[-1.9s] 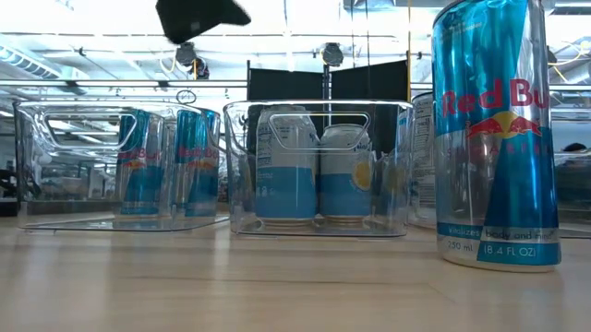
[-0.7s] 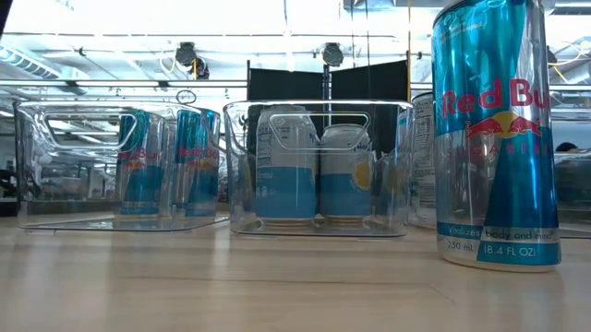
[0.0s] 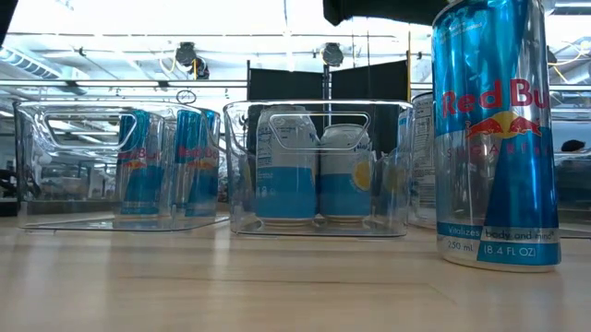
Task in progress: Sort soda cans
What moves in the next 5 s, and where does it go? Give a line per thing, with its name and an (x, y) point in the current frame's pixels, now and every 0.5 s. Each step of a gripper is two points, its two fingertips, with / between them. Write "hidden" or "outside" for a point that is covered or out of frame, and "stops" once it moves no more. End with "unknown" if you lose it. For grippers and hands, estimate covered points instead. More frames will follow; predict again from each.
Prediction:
blue Red Bull can: (495, 130) (493, 130) (491, 130) (491, 130) (491, 130) (491, 130) (494, 131) (497, 132) (501, 133) (404, 2) (207, 53)
left gripper: (526, 0)/(456, 24) (532, 0)/(463, 12) (536, 0)/(466, 5) (536, 0)/(463, 4) (537, 0)/(461, 14) (544, 0)/(457, 68) (545, 13)/(462, 78) (545, 29)/(469, 80) (545, 44)/(476, 83) outside (223, 11)/(196, 25)

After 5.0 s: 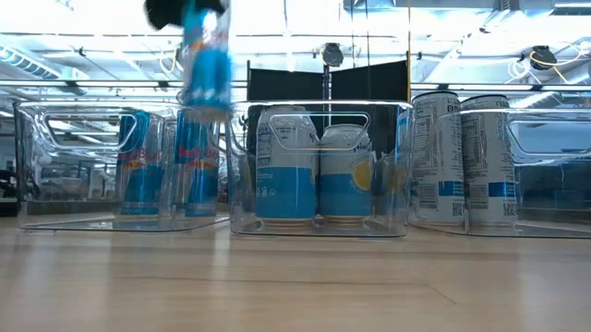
blue Red Bull can: (207, 53) (179, 128) (184, 162) (186, 162) stops
blue Red Bull can: (198, 163) (198, 163) (209, 163) stops
left gripper: (223, 11)/(196, 25) (196, 92)/(172, 106) (200, 128)/(173, 135) (205, 130)/(176, 136) (210, 131)/(180, 138) (220, 114)/(193, 122) (234, 84)/(213, 96) (240, 39)/(222, 53) (235, 0)/(216, 11) outside outside

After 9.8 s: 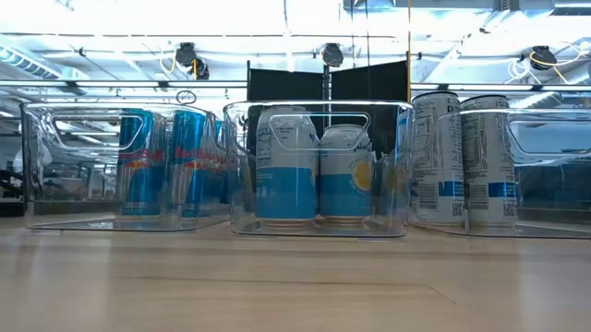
white and blue Spindrift lemon can: hidden hidden hidden hidden hidden (336, 133) (342, 146) (349, 159) (350, 164) (352, 169) (352, 169)
right gripper: outside outside outside outside outside (324, 114)/(341, 119) (331, 129)/(347, 133) (339, 145)/(353, 148) (349, 124)/(361, 136) (358, 103)/(369, 125) (393, 46)/(403, 65)

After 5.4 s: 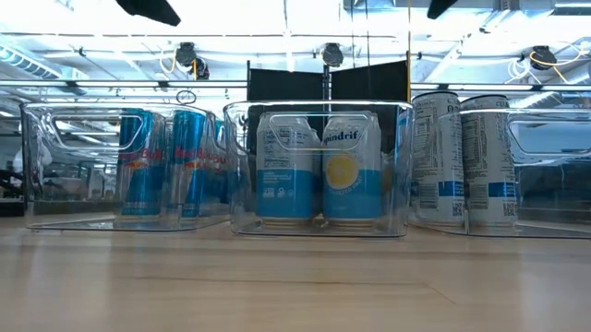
left gripper: (185, 0)/(179, 23) (143, 0)/(152, 20) (97, 0)/(118, 18) (102, 0)/(125, 28) (118, 13)/(139, 45) (137, 32)/(156, 65) (137, 45)/(163, 77) (139, 53)/(168, 84) stops
right gripper: (420, 0)/(429, 18) (476, 0)/(464, 53) (509, 12)/(473, 71) (515, 0)/(478, 49) (518, 0)/(481, 44) (519, 0)/(482, 41) (519, 0)/(482, 41) (517, 0)/(480, 40) (510, 0)/(473, 32) (492, 29)/(462, 70) (486, 44)/(459, 80)

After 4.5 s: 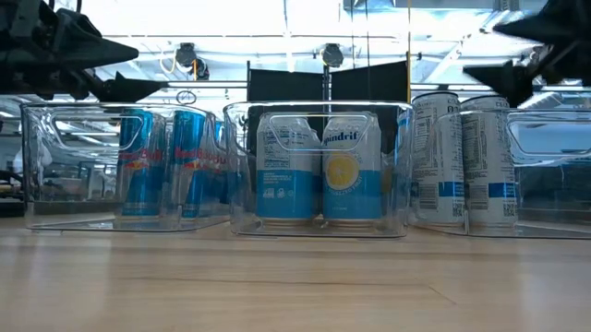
left gripper: (139, 53)/(168, 84) (139, 53)/(168, 84) (139, 53)/(168, 84) (139, 53)/(168, 84) (139, 53)/(168, 84) (139, 53)/(168, 84) (128, 77)/(151, 105) (124, 82)/(146, 108) (128, 68)/(153, 94) stops
right gripper: (492, 29)/(462, 70) (486, 44)/(459, 80) (483, 53)/(458, 87) stops

